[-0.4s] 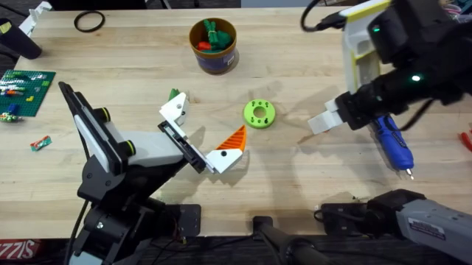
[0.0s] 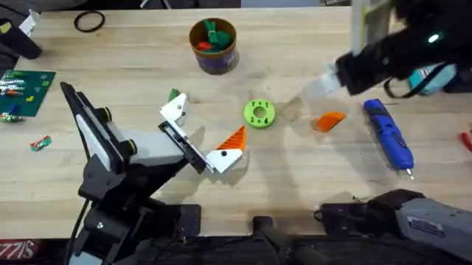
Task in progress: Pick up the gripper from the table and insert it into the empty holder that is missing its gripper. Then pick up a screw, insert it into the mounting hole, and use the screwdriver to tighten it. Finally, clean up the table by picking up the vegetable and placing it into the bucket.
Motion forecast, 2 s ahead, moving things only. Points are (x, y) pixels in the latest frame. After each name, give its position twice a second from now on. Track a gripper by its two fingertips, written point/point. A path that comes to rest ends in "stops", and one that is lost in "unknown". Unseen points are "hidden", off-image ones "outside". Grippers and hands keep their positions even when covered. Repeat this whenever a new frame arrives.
right gripper: (305, 94)/(311, 88) (322, 102)/(327, 96) (324, 107)/(327, 100) (325, 113)/(327, 105) (327, 118)/(327, 108)

